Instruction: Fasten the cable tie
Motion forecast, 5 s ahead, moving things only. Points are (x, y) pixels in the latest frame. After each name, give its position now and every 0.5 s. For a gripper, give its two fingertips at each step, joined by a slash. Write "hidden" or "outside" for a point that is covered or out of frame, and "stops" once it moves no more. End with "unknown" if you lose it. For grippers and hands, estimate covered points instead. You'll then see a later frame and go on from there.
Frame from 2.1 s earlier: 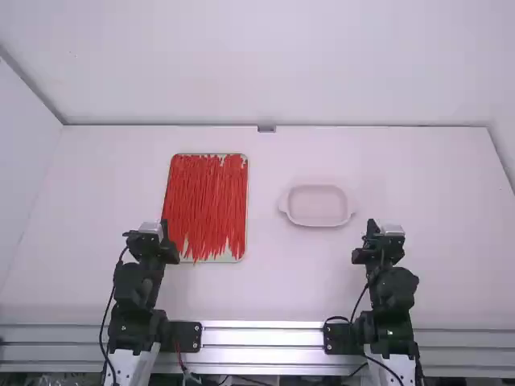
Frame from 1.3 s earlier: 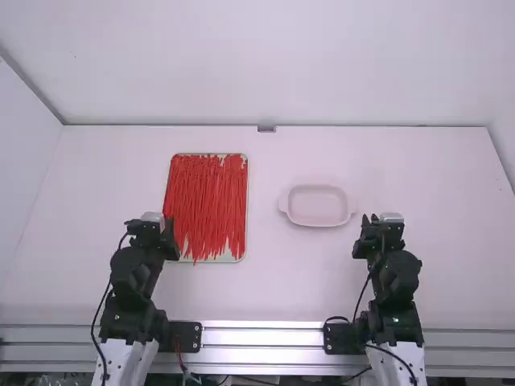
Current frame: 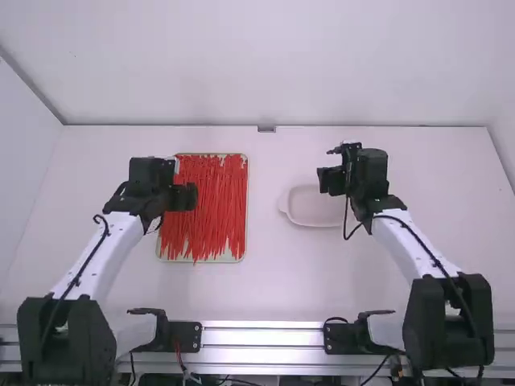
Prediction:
robot's left gripper: (168, 194)/(197, 193) (165, 186)/(197, 184) (160, 194)/(193, 188) (164, 190)/(197, 183) (166, 189)/(199, 182) (169, 175)/(202, 172) (174, 150)/(205, 148) (189, 145)/(217, 145) (208, 148)/(236, 152) (206, 149)/(230, 151) (212, 158)/(225, 159)
robot's right gripper: (318, 170)/(346, 164) (310, 166)/(340, 160) (311, 171)/(341, 166) (317, 172)/(350, 170) (314, 175)/(347, 176) (307, 181)/(340, 182) (308, 187)/(341, 188) stops

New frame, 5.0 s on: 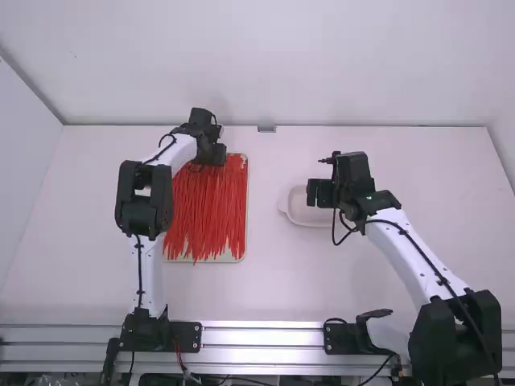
red cable tie: (214, 203) (214, 203) (214, 203) (214, 203) (211, 198) (202, 177) (185, 159) (179, 158) (179, 176) (182, 190) (196, 195)
robot's left gripper: (212, 158)/(225, 159) (219, 158)/(227, 159) (220, 164)/(226, 165) (222, 162)/(222, 162) (214, 160)/(214, 160) (207, 130)/(207, 130) (192, 108)/(192, 108) (185, 103)/(185, 103) (181, 131)/(181, 131) (184, 148)/(184, 148) (200, 155)/(200, 155)
robot's right gripper: (307, 188)/(340, 188) (307, 188)/(340, 188) (307, 188)/(340, 188) (307, 188)/(340, 188) (307, 188)/(340, 188) (307, 188)/(340, 187) (307, 186)/(340, 186) (307, 186)/(340, 186) (301, 187)/(333, 185) (288, 193)/(315, 184) (276, 199)/(297, 183)

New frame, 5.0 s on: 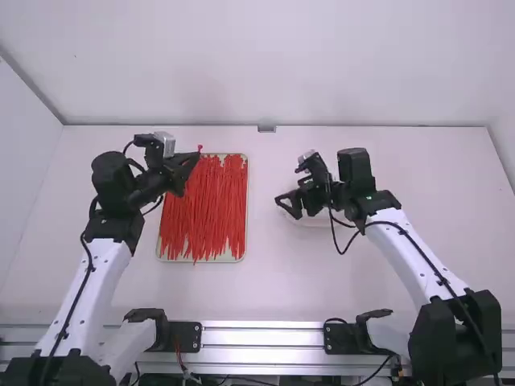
red cable tie: (196, 195) (212, 187) (222, 181) (245, 173) (250, 171) (255, 170) (258, 170) (258, 171) (264, 168) (272, 165) (272, 169)
robot's left gripper: (200, 155)/(200, 155) (214, 146)/(214, 146) (225, 142)/(225, 142) (247, 135)/(247, 135) (249, 128)/(249, 128) (257, 131)/(257, 131) (260, 133)/(260, 133) (260, 136)/(260, 136) (260, 136)/(260, 136) (251, 127)/(256, 153) (256, 120)/(256, 151)
robot's right gripper: (276, 199)/(297, 183) (279, 196)/(289, 168) (274, 199)/(275, 160) (260, 191)/(263, 150) (254, 179)/(259, 152) (254, 175)/(257, 157) (256, 173)/(259, 154) (256, 172)/(260, 152) (254, 159)/(254, 159) (274, 157)/(274, 157) (268, 162)/(268, 162)

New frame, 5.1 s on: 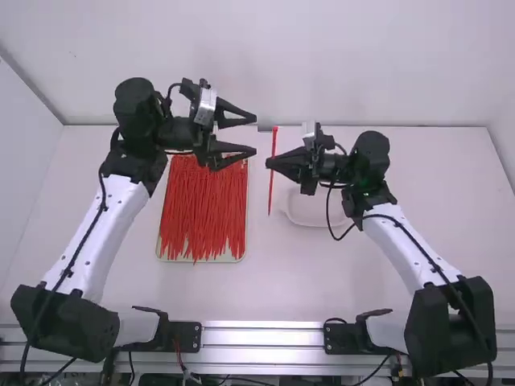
red cable tie: (272, 170) (269, 171) (267, 172) (264, 174) (261, 178) (261, 174) (261, 171) (261, 168) (259, 163) (257, 158) (256, 153)
robot's left gripper: (256, 119)/(255, 150) (257, 123)/(257, 147) (262, 122)/(261, 132) (256, 118)/(254, 135) (263, 124)/(260, 142) (264, 128)/(260, 144) (266, 130)/(264, 139) (269, 134)/(269, 134) (266, 126)/(266, 126) (258, 117)/(258, 117) (257, 113)/(257, 113)
robot's right gripper: (266, 163)/(266, 163) (256, 169)/(256, 169) (254, 170)/(254, 170) (257, 167)/(257, 167) (255, 165)/(255, 165) (259, 163)/(259, 163) (255, 163)/(255, 163) (255, 163)/(255, 163) (258, 170)/(261, 155) (260, 184)/(262, 160) (258, 191)/(260, 167)

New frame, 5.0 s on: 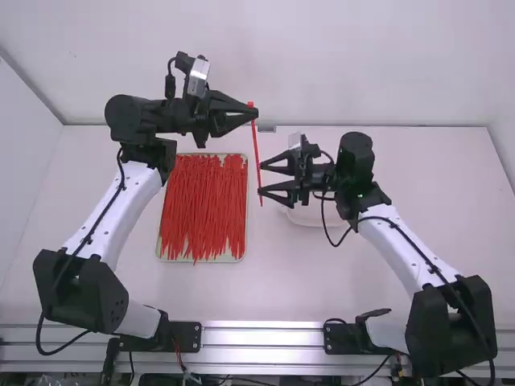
red cable tie: (256, 153) (254, 151) (253, 149) (252, 147) (250, 145) (263, 142) (277, 127) (282, 118) (286, 110) (288, 110) (287, 117)
robot's left gripper: (257, 113)/(257, 113) (252, 106)/(252, 106) (251, 104)/(251, 104) (251, 103)/(251, 103) (251, 103)/(251, 103) (243, 85)/(241, 118) (223, 87)/(225, 108) (220, 90)/(225, 113) (216, 87)/(222, 110) (218, 87)/(225, 108) (239, 93)/(244, 112)
robot's right gripper: (258, 191)/(260, 167) (254, 199)/(254, 178) (254, 190)/(254, 185) (253, 188)/(253, 182) (247, 181)/(247, 181) (261, 174)/(261, 174) (274, 158)/(274, 158) (274, 149)/(274, 149) (283, 140)/(283, 140) (290, 143)/(290, 143) (298, 149)/(298, 149)

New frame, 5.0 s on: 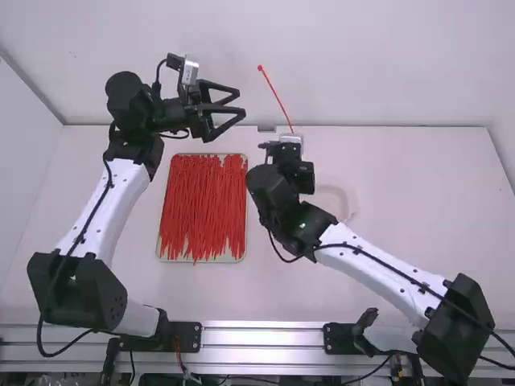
red cable tie: (287, 117) (297, 116) (299, 117) (290, 119) (282, 119) (274, 118) (266, 117) (257, 117) (246, 120) (238, 124) (238, 135)
robot's left gripper: (239, 93)/(244, 112) (257, 92)/(264, 110) (261, 88)/(270, 104) (261, 84)/(269, 97) (264, 80)/(271, 89) (266, 82)/(267, 83) (265, 83)/(265, 83) (233, 73)/(233, 73) (223, 75)/(223, 75) (229, 90)/(229, 90) (233, 107)/(233, 107)
robot's right gripper: (298, 149)/(298, 149) (312, 148)/(312, 148) (308, 150)/(308, 150) (301, 151)/(301, 151) (295, 152)/(295, 152) (291, 152)/(291, 152) (274, 154)/(299, 152) (251, 167)/(289, 155) (243, 182)/(279, 160) (258, 180)/(288, 151) (274, 179)/(286, 145)

